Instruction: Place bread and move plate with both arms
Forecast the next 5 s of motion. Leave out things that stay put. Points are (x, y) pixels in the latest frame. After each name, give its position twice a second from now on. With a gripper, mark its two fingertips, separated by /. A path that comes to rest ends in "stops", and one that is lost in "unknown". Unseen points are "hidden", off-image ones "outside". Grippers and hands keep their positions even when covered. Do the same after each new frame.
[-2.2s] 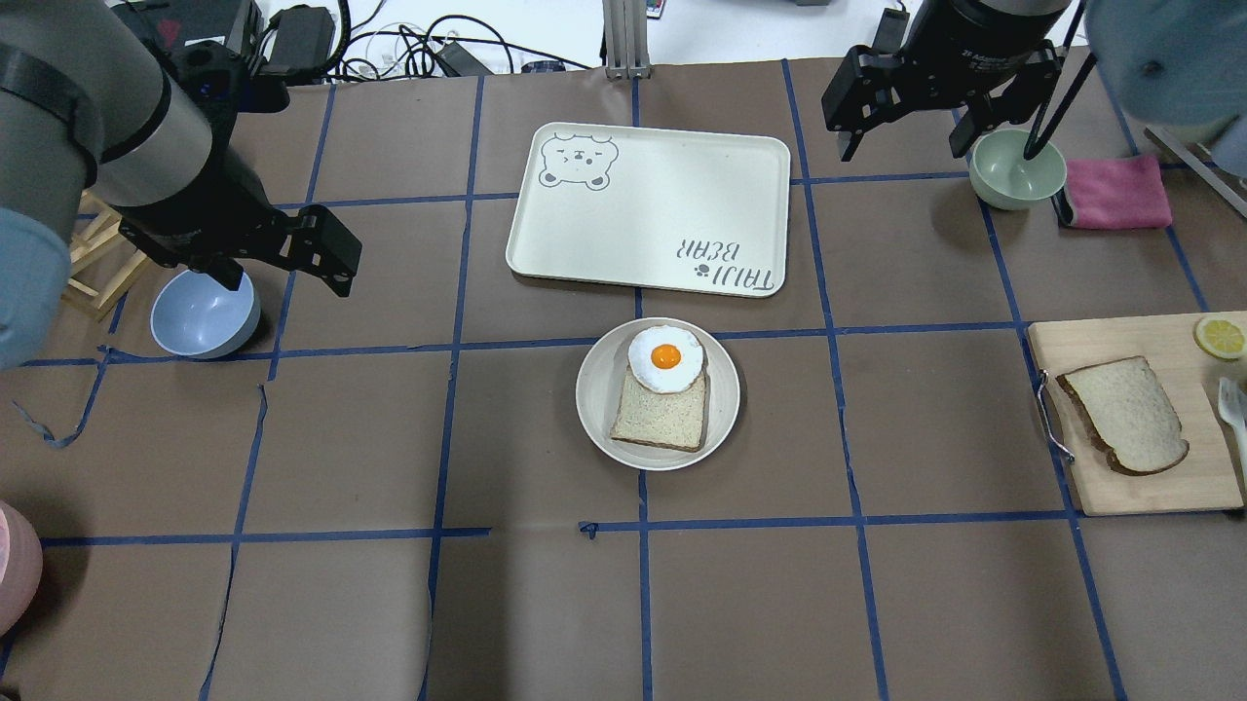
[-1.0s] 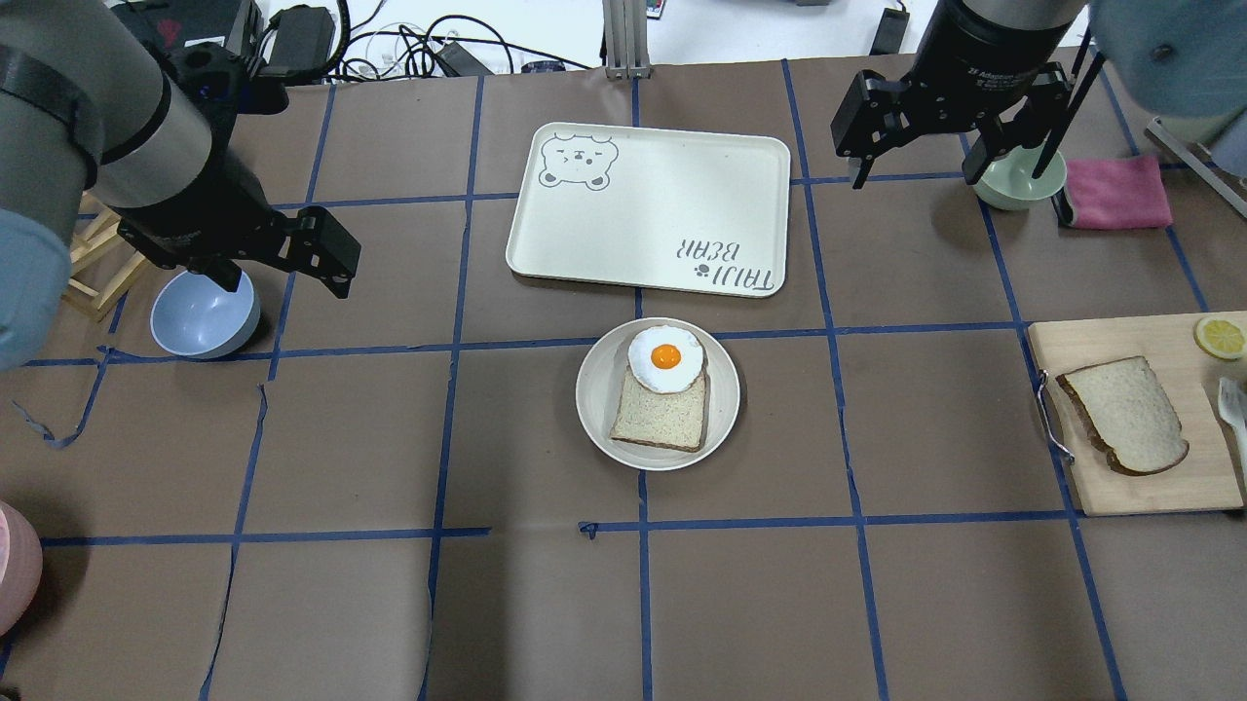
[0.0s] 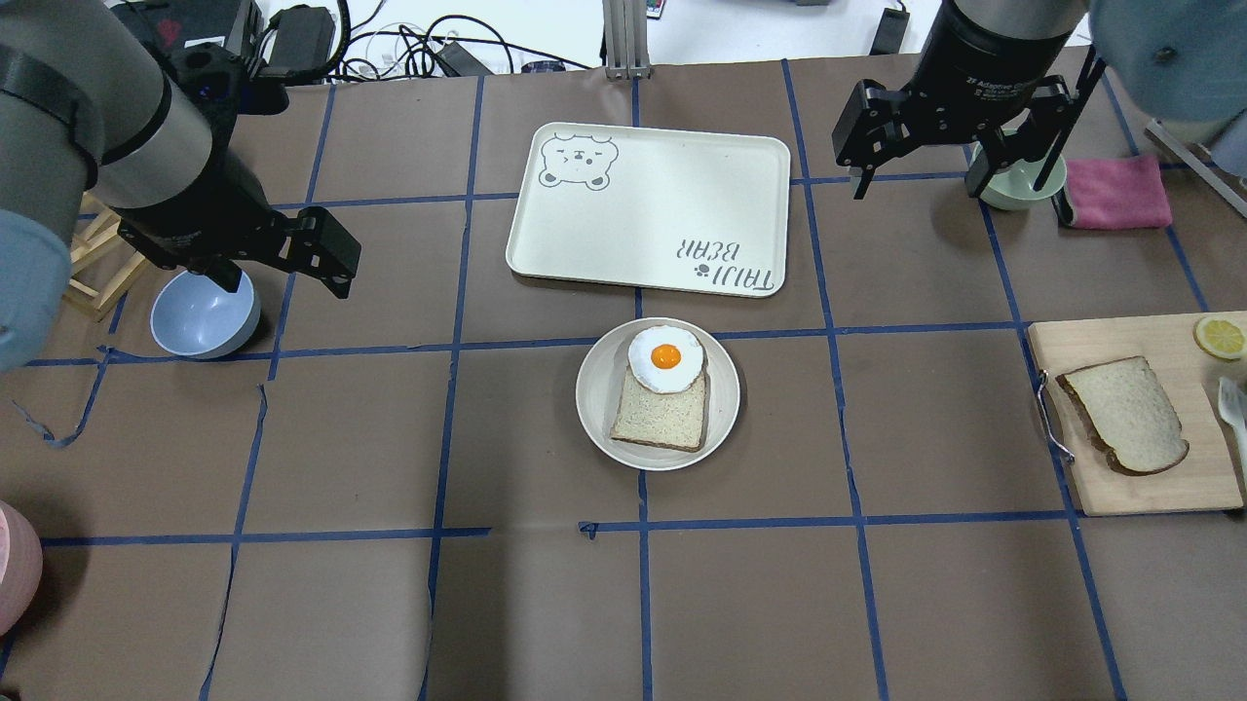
robot's right gripper: (861, 188)/(966, 188) (864, 197)/(968, 196) (865, 201)/(969, 201) (866, 203)/(969, 204) (865, 204)/(969, 205) (865, 199)/(969, 199) (889, 212)/(993, 208) (969, 294)/(1060, 281) (1063, 379)/(1142, 360) (1083, 421)/(1143, 400) (1109, 429)/(1137, 417)

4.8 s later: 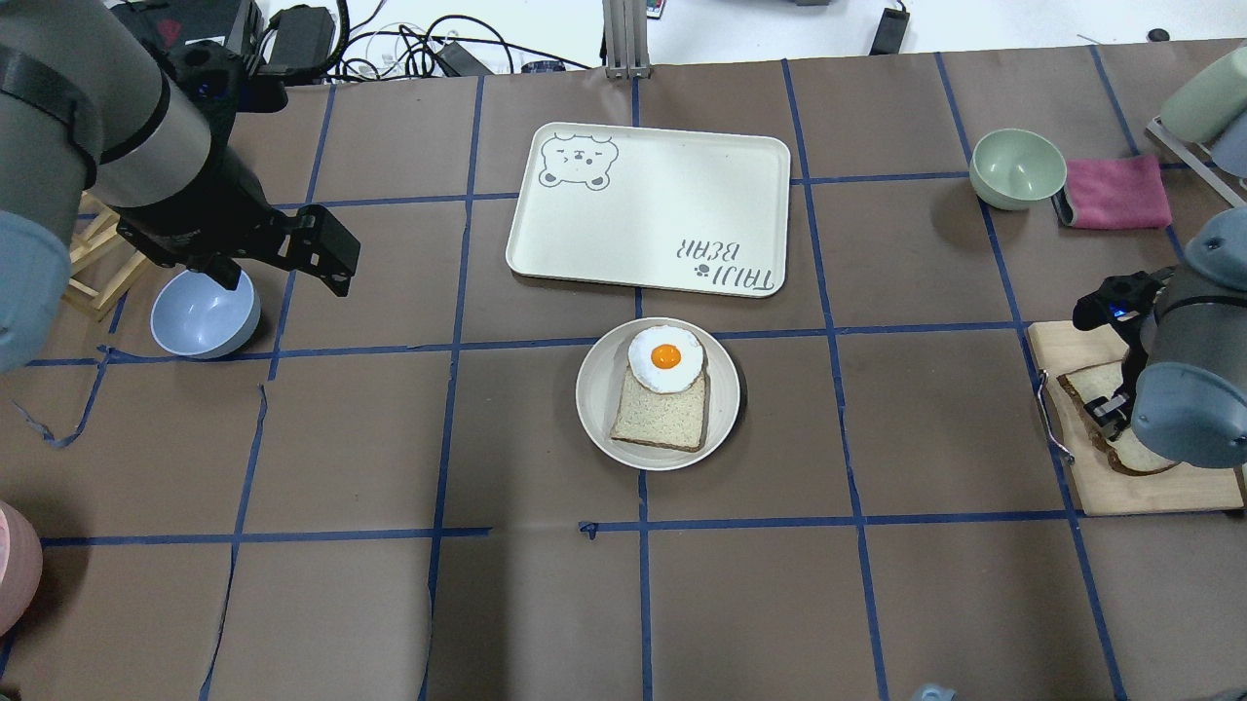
bread slice with dark crust: (1124, 415) (1124, 415) (1124, 415) (1124, 415) (1124, 415) (1133, 400) (1160, 327) (1035, 257) (800, 294) (690, 351) (677, 365)
robot's right gripper: (1104, 431)/(1149, 412) (1101, 426)/(1130, 414) (1092, 430)/(1121, 418) (1085, 436)/(1112, 426) (1099, 430)/(1103, 429) (1114, 413)/(1118, 412) (1164, 323)/(1167, 322) (1016, 222)/(1020, 222) (731, 273)/(734, 273) (654, 335)/(657, 335) (642, 355)/(644, 356)

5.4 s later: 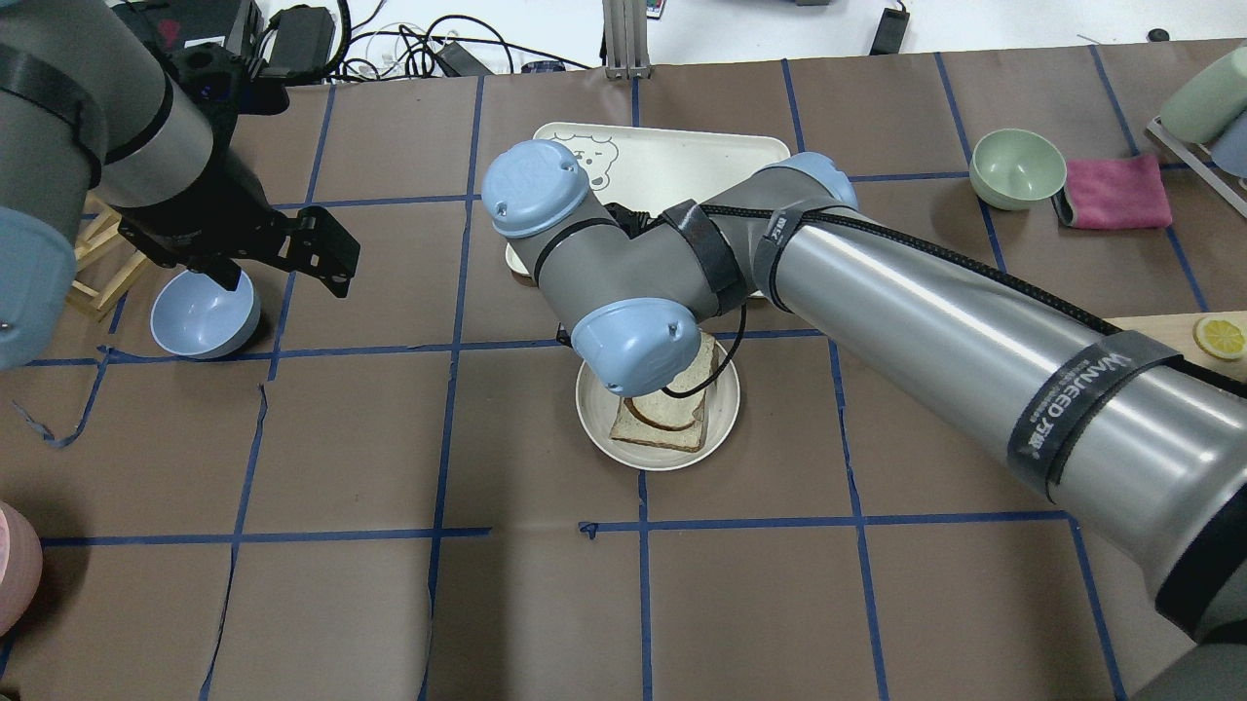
bread slice with dark crust: (668, 376) (662, 380) (662, 380) (662, 380) (662, 380) (662, 380) (662, 380) (662, 380) (666, 380) (675, 376) (676, 335)
round white plate: (659, 393) (659, 393) (659, 393) (659, 393) (659, 393) (659, 393) (659, 393) (659, 393) (662, 393) (671, 389) (671, 352)
square bread slice: (661, 407) (661, 407) (661, 407) (661, 407) (661, 407) (661, 407) (661, 407) (661, 407) (664, 407) (673, 403) (674, 364)
robot's left gripper: (239, 282)/(341, 288) (242, 286)/(342, 290) (245, 294)/(343, 298) (327, 319)/(413, 313) (444, 324)/(517, 319) (512, 335)/(564, 335) (544, 348)/(593, 353) (552, 366)/(594, 372) (570, 370)/(602, 374) (596, 371)/(599, 372) (595, 336)/(597, 336)
robot's right gripper: (639, 357)/(643, 358) (615, 333)/(657, 338) (731, 256)/(821, 258) (885, 206)/(991, 198) (917, 201)/(1027, 196) (882, 183)/(989, 184) (871, 183)/(977, 184) (871, 194)/(975, 194) stops

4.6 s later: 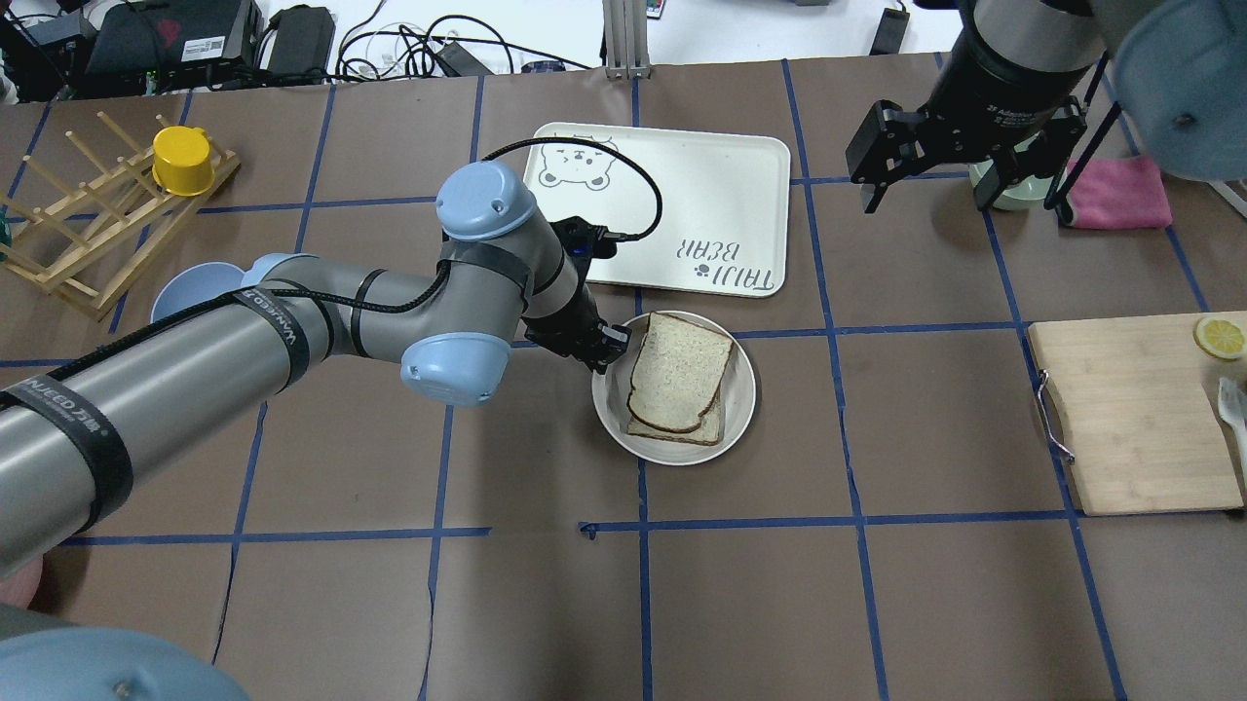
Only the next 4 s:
bread slice with dark crust: (678, 374) (675, 316) (665, 232) (671, 189) stops
round white plate: (674, 388) (669, 334) (659, 250) (665, 204) stops
square bread slice: (676, 401) (673, 345) (667, 261) (672, 214) stops
robot's left gripper: (598, 366)/(601, 366) (589, 321)/(592, 321) (579, 245)/(582, 244) (589, 199)/(592, 198) (594, 198)/(597, 198) (590, 192)/(602, 189) (524, 168)/(584, 156) (422, 156)/(499, 151) (343, 186)/(434, 179)

